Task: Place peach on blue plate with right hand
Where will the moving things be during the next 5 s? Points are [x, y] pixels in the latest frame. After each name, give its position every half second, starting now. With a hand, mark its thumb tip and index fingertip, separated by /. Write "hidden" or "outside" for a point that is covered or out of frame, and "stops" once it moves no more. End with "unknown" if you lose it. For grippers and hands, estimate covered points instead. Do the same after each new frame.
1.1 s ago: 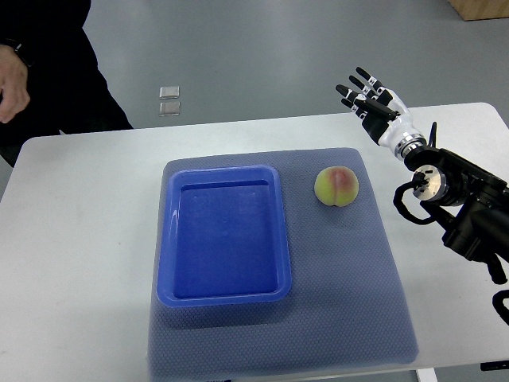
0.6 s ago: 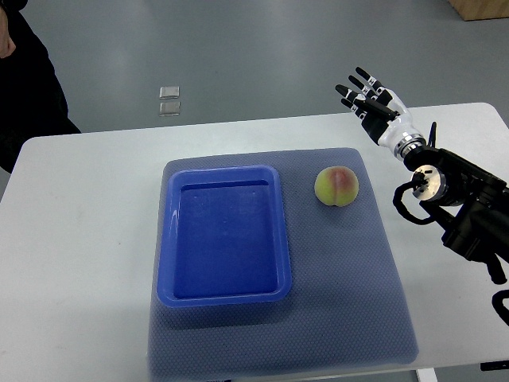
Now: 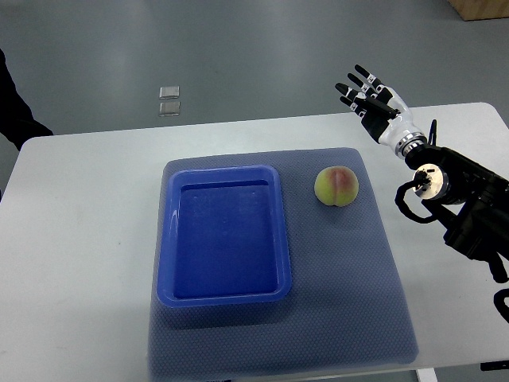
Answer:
yellow-red peach: [336, 186] [336, 186] [336, 186] [336, 186] [336, 186] [336, 186] [336, 186] [336, 186] [338, 187] [329, 171] [294, 174]
right robot hand: [337, 86]/[356, 67] [337, 88]/[356, 69] [337, 88]/[356, 68] [333, 93]/[346, 66] [309, 124]/[297, 73] [305, 174]/[263, 130] [328, 192]/[281, 159] [345, 204]/[295, 177] [352, 204]/[309, 180] [345, 188]/[306, 166] [309, 190]/[270, 169]

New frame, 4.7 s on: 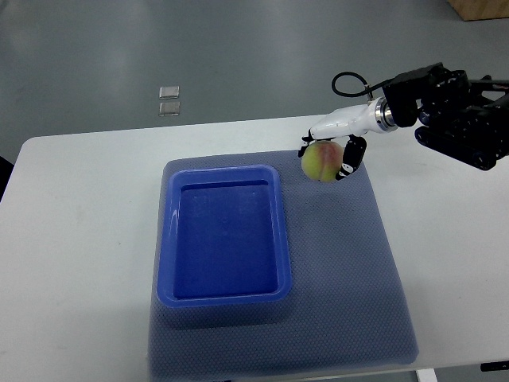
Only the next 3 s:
yellow-red peach: [323, 161] [274, 182] [226, 204] [225, 211] stops
right robot hand: [338, 177]/[300, 155] [291, 199]/[250, 178] [243, 220]/[201, 201] [235, 211]/[183, 182] [241, 139]/[213, 85] [319, 92]/[339, 55] [355, 96]/[382, 75]

